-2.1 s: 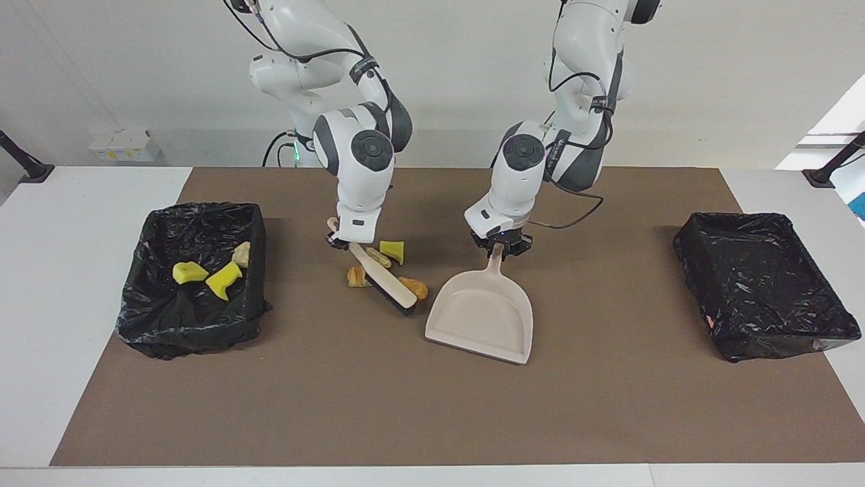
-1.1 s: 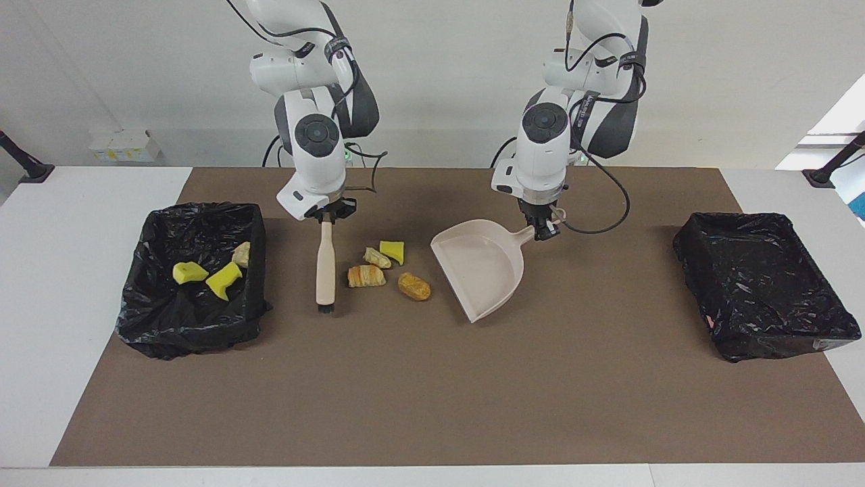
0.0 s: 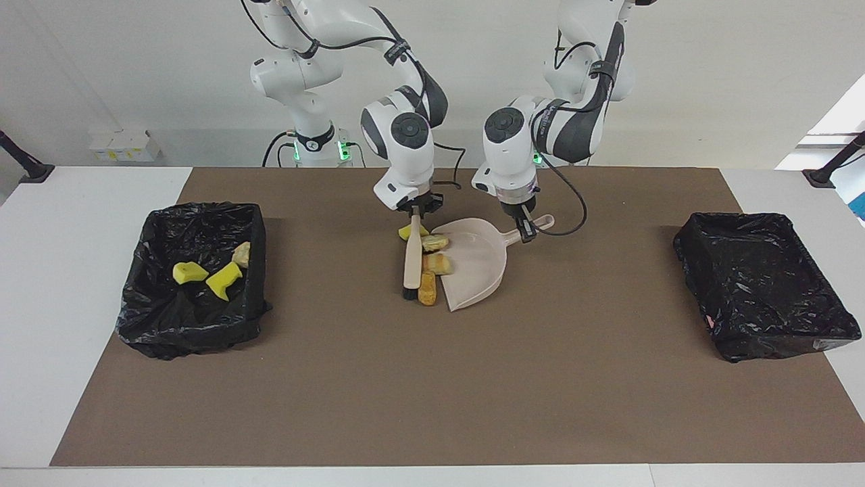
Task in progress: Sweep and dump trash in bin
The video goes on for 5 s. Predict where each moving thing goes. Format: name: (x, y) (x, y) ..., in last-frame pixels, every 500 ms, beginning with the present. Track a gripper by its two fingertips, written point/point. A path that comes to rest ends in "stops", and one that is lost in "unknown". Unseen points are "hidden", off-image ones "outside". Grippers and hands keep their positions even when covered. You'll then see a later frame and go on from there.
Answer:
beige hand brush: (412, 253) (438, 249) (399, 228) (389, 208) (403, 205) (416, 210) (416, 214) (447, 210) (462, 207) stops
beige dustpan: (473, 260) (473, 260) (472, 256) (472, 248) (473, 241) (477, 238) (482, 238) (516, 235) (548, 229) (682, 230) (793, 236)
yellow sponge piece: (411, 231) (413, 231) (414, 231) (414, 231) (422, 231) (442, 232) (468, 233) (500, 229) (532, 222) (660, 224) (764, 236)
pale yellowish food piece: (432, 242) (450, 237) (453, 234) (455, 226) (457, 219) (462, 216) (469, 215) (500, 210) (531, 203) (650, 207) (753, 215)
striped croissant piece: (434, 264) (469, 266) (473, 264) (471, 255) (472, 248) (478, 246) (488, 246) (524, 242) (558, 237) (694, 237) (804, 243)
orange-brown nugget: (427, 288) (460, 289) (466, 284) (464, 274) (464, 266) (469, 263) (477, 264) (513, 261) (546, 257) (695, 257) (802, 268)
robot's left gripper: (522, 232)/(526, 241) (522, 234)/(526, 243) (522, 235)/(525, 244) (522, 225)/(524, 234) (526, 223)/(528, 232) (528, 221)/(530, 230) (534, 222)/(537, 231) (573, 218)/(577, 228) (672, 208)/(679, 218) (789, 200)/(801, 209) outside
robot's right gripper: (416, 216)/(425, 217) (435, 207)/(444, 207) (400, 184)/(409, 186) (405, 162)/(413, 165) (437, 182)/(445, 183) (435, 180)/(444, 180) (407, 179)/(416, 179) (438, 179)/(447, 179) (457, 175)/(466, 175) (445, 178)/(478, 178) (398, 200)/(435, 197)

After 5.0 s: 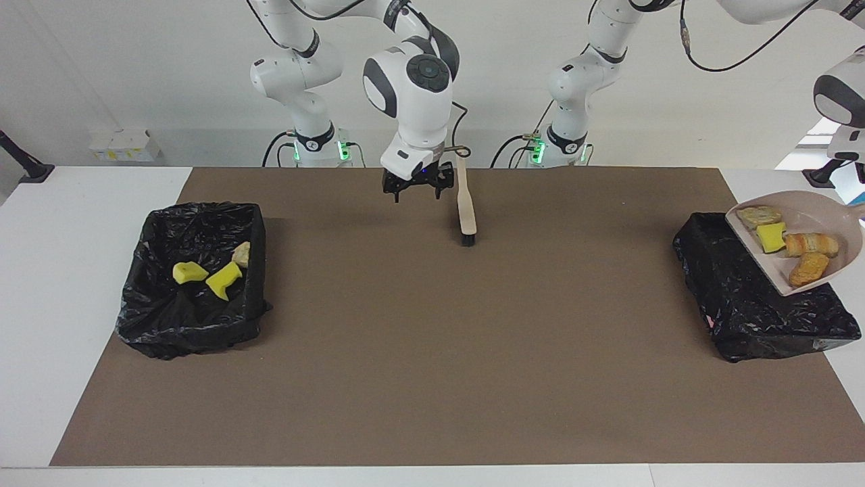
beige dustpan: (800, 237) (808, 237) (810, 240) (818, 223) (701, 260) (576, 299) (515, 316) (494, 322) (484, 323) stops
yellow sponge piece: (770, 237) (774, 237) (752, 252) stops
pale yellowish food piece: (760, 215) (766, 215) (748, 231) (742, 235) stops
striped croissant piece: (811, 243) (811, 245) (787, 262) (782, 274) stops
orange-brown nugget: (808, 269) (804, 269) (786, 286) (777, 296) stops
robot's left gripper: outside outside outside (855, 174)/outside (715, 218)/(728, 227) (576, 245)/(589, 250) (495, 261)/(508, 262) (474, 267)/(486, 267) (467, 266)/(498, 265) (527, 226)/(570, 226) (608, 163)/(655, 167)
robot's right gripper: (394, 202)/(432, 199) (322, 219)/(366, 215) (222, 212)/(272, 211) (217, 193)/(266, 192) stops

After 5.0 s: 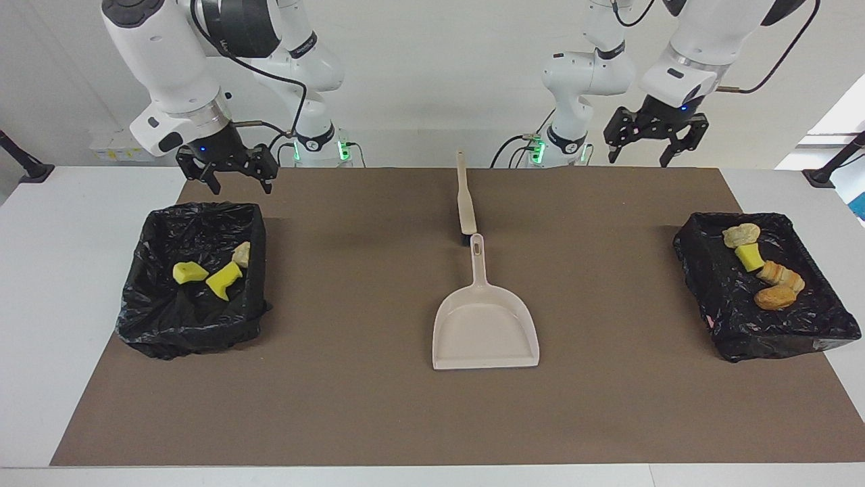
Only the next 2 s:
robot's left gripper: (612, 161)/(660, 165) (650, 136)/(700, 140) (651, 133)/(702, 138) (670, 136)/(721, 140) (677, 139)/(728, 143)

